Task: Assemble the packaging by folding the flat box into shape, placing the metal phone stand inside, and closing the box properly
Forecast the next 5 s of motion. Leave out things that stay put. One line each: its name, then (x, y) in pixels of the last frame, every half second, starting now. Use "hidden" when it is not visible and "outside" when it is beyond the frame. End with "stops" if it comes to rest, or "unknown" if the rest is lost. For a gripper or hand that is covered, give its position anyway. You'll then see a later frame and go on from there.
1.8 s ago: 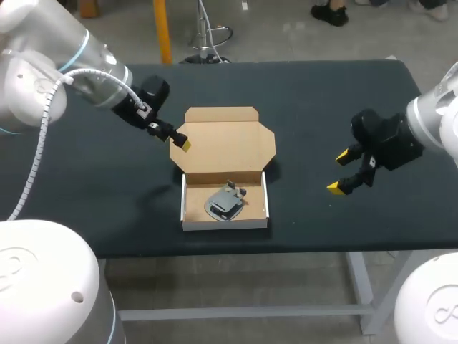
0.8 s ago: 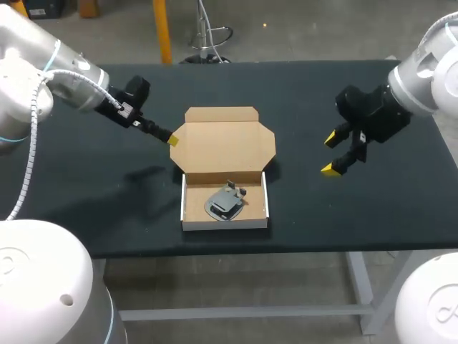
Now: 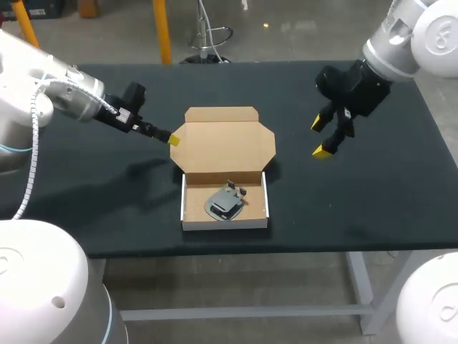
robot's left gripper: (167, 138) (171, 139) (176, 141) (181, 142) (184, 143) (186, 141) (187, 141) (187, 141) (186, 142) (186, 142) (183, 145)
robot's right gripper: (320, 139) (310, 131) (302, 126) (295, 124) (290, 124) (286, 126) (285, 126) (284, 127) (284, 124) (280, 111) (272, 111)

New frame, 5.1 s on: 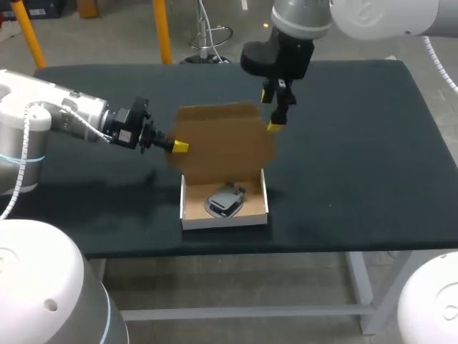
white cardboard box: (222, 166) (226, 172) (227, 175) (227, 177) (227, 178) (227, 178) (227, 178) (227, 179) (227, 179) stops
robot's left gripper: (182, 146) (187, 149) (185, 154) stops
robot's right gripper: (270, 111) (268, 111) (267, 110) (263, 108) (251, 97) (237, 97) (229, 103) (226, 111) (226, 118) (227, 126) (227, 131)

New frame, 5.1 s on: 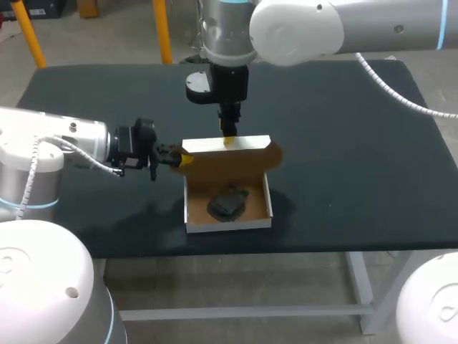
robot's right gripper: (227, 131) (226, 133) (223, 137) (222, 138) (227, 126) (239, 110) (239, 112) (245, 110) (249, 111) (255, 116) (262, 127)

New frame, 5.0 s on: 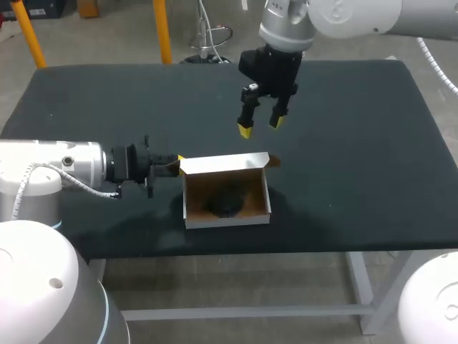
robot's left gripper: (185, 165) (186, 168) (186, 168) (187, 170) (187, 174) (188, 177) (189, 180) stops
robot's right gripper: (262, 127) (267, 134) (269, 136) (275, 138) (282, 148) (283, 151) (277, 159) (276, 166) (274, 174) (274, 177) (274, 177)

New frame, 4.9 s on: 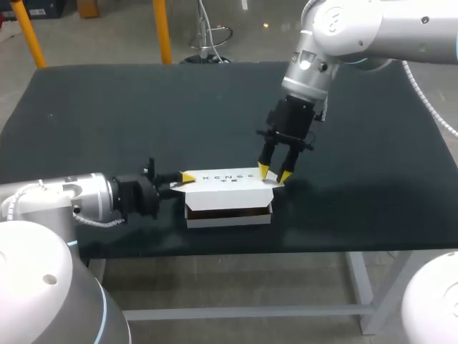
robot's left gripper: (189, 183) (186, 184) (166, 188) (149, 183) (145, 178) (154, 168) (148, 151) (158, 147) (162, 146) (170, 149) (169, 156)
robot's right gripper: (274, 177) (275, 178) (274, 178) (273, 179) (273, 181) (273, 183) (274, 183) (273, 184) stops

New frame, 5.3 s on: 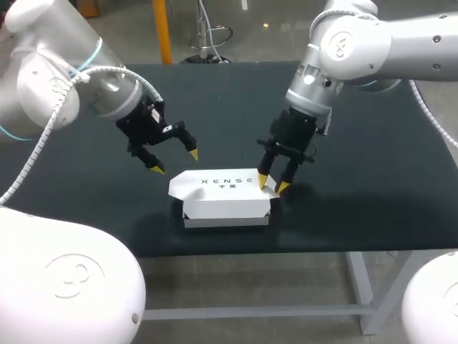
robot's left gripper: (176, 159) (183, 168) (185, 178) (185, 187) (185, 191) (186, 194) (186, 195) (187, 194) (187, 195) stops
robot's right gripper: (272, 186) (273, 189) (273, 189) (273, 189) (272, 190) (273, 191) (274, 195) (275, 196) (271, 194) stops

